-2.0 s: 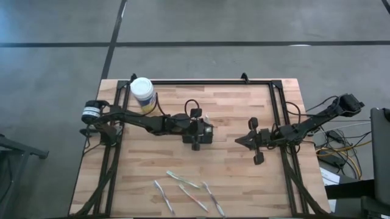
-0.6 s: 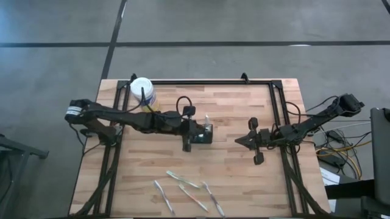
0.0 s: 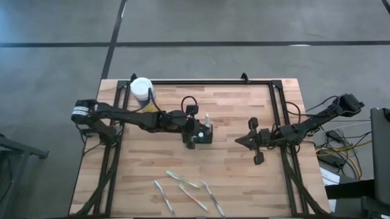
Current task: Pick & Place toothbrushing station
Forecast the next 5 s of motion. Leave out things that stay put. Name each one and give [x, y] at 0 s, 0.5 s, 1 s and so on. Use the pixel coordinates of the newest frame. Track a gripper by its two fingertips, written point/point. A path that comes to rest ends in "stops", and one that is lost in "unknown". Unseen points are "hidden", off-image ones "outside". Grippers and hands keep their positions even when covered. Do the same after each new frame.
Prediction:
robot's left gripper: [209, 127]/[209, 128] [210, 126]/[209, 127] [195, 116]/[195, 121] [163, 119]/[163, 119] [156, 124]/[156, 124] [151, 124]/[151, 124] [149, 113]/[149, 114] [151, 126]/[151, 126] [155, 126]/[155, 127] [153, 124]/[153, 124] [153, 124]/[153, 124]
robot's right gripper: [235, 141]/[235, 141] [235, 141]/[235, 141] [236, 140]/[236, 139] [236, 137]/[236, 137] [236, 136]/[236, 136] [236, 137]/[236, 137] [237, 136]/[237, 136] [235, 137]/[235, 137] [231, 134]/[231, 134] [230, 140]/[230, 140] [226, 144]/[226, 143]

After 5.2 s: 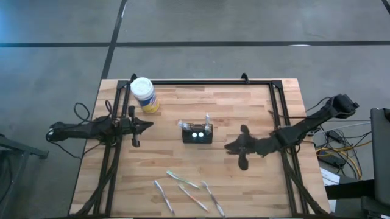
grey and white toothbrush: [213, 199] [213, 199] [213, 199] [213, 199] [213, 199] [213, 199] hidden hidden [205, 170] [212, 147] [213, 138]
robot's right gripper: [224, 148]/[224, 147] [215, 172]/[217, 166] [209, 192]/[211, 184] [207, 193]/[212, 186] [208, 199]/[213, 192] [210, 195]/[214, 189] [213, 190]/[213, 189] [205, 182]/[205, 181] [203, 172]/[203, 171] [211, 152]/[211, 152] [213, 135]/[213, 135]

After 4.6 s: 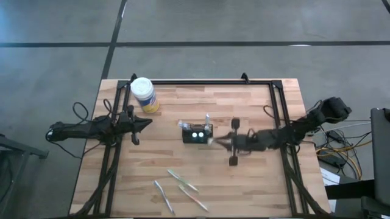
grey and white toothbrush: [213, 140] [213, 138] [209, 137] [208, 135] [208, 135] [207, 134] [205, 133] stops
robot's right gripper: [213, 142]/[213, 142] [212, 137]/[212, 137] [208, 137]/[208, 137] [208, 133]/[208, 133] [209, 133]/[209, 133] [212, 130]/[213, 130] [205, 131]/[205, 131] [204, 133]/[204, 132] [205, 134]/[205, 134] [204, 137]/[205, 131] [219, 133]/[220, 127]

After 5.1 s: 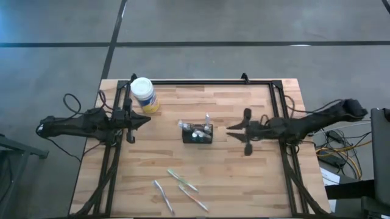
robot's left gripper: [154, 120]/[154, 120] [157, 133]/[157, 134] [166, 154]/[164, 156] [173, 162]/[168, 170] [161, 151]/[160, 154] [150, 145]/[150, 146] [143, 141]/[143, 142] stops
robot's right gripper: [225, 132]/[225, 128] [237, 130]/[237, 130] [238, 132]/[238, 132] [235, 133]/[235, 133] [215, 151]/[215, 151] [186, 175]/[186, 171] [174, 181]/[177, 174] [174, 180]/[177, 173] [172, 183]/[176, 176] [179, 179]/[182, 172] [177, 179]/[180, 171]

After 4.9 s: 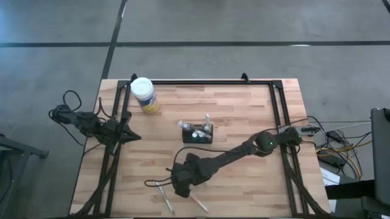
green and white toothbrush: hidden hidden hidden [185, 173] [187, 160] [193, 147] [213, 137] [201, 135] [195, 135] [189, 135] [186, 136]
robot's left gripper: [143, 140]/[143, 140] [143, 140]/[143, 140] [143, 140]/[143, 140] [143, 139]/[143, 140] [142, 137]/[142, 138] [146, 132]/[146, 133] [158, 128]/[158, 129] [176, 126]/[177, 134] [182, 131]/[181, 143] stops
robot's right gripper: [179, 179]/[182, 171] [188, 180]/[190, 172] [193, 180]/[195, 172] [192, 175]/[192, 175] [185, 165]/[185, 164] [198, 146]/[198, 145] [216, 137]/[216, 136] [199, 138]/[199, 137] [188, 137]/[188, 136] [181, 138]/[181, 137] [184, 136]/[184, 136]

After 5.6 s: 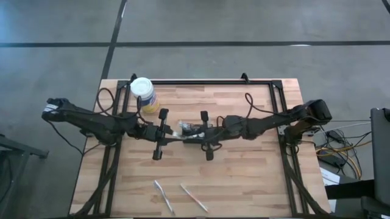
green and white toothbrush: [185, 137] [163, 129] [151, 124] [149, 123] [144, 124] [146, 124] [168, 133] [175, 133] [183, 133] [188, 133] [191, 134]
robot's left gripper: [183, 137]/[183, 138] [166, 128]/[166, 129] [150, 120]/[150, 121] [151, 124]/[151, 125] [148, 126]/[148, 127] [149, 124]/[149, 125] [170, 132]/[170, 133] [181, 134]/[181, 135] [186, 132]/[186, 133] [190, 134]/[190, 135] [192, 136]/[192, 137]
robot's right gripper: [185, 137]/[185, 135] [202, 130]/[201, 124] [244, 122]/[244, 122] [255, 120]/[255, 120] [253, 123]/[252, 123] stops

